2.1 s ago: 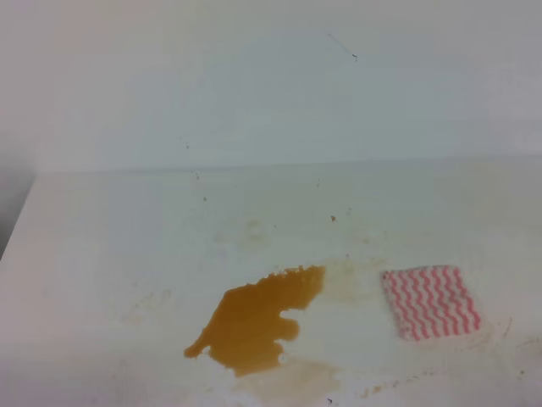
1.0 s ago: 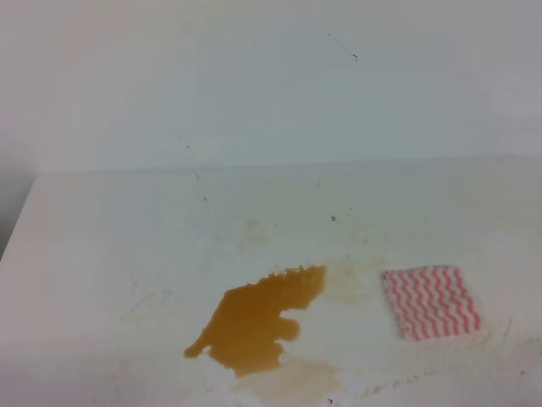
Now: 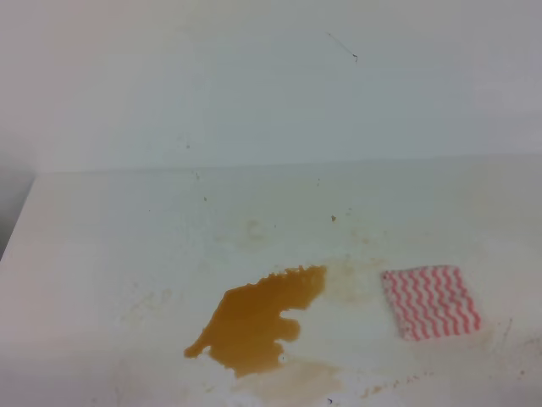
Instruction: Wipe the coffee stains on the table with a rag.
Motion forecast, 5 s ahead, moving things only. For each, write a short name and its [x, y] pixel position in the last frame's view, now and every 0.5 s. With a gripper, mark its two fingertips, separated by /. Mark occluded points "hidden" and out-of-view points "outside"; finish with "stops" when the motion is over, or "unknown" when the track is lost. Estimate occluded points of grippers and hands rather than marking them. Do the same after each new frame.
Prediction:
pink and white zigzag rag: [432, 303] [432, 303] [432, 303] [432, 303] [432, 303] [432, 303] [432, 303] [427, 301] [405, 294] [335, 273] [273, 284]
robot's right gripper: outside outside outside outside outside [495, 260]/[496, 260] [429, 284]/[448, 270] [400, 325]/[427, 302] [383, 297]/[387, 294] [304, 283]/[305, 281] [240, 301]/[242, 300]

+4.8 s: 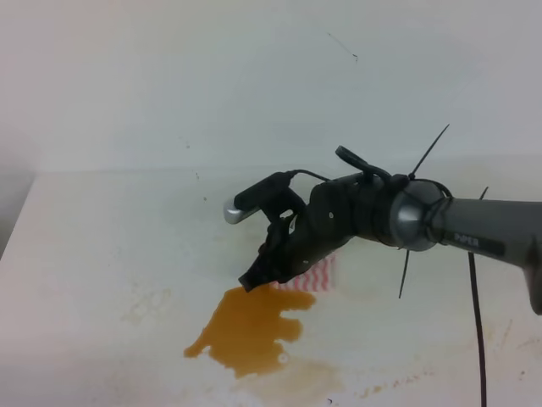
pink and white zigzag rag: [298, 259] [236, 321] [204, 341] [209, 348] [232, 335] [260, 319] [300, 308] [341, 303] [388, 322] [416, 333] [416, 333]
robot's right gripper: [267, 285]/[269, 283] [203, 340]/[205, 338] [165, 351]/[167, 349] [192, 391]/[193, 388] [238, 363]/[239, 361] [261, 361]/[262, 359] [311, 349]/[312, 348] [369, 289]/[370, 288] [428, 272]/[448, 259] [473, 250]/[487, 241] outside

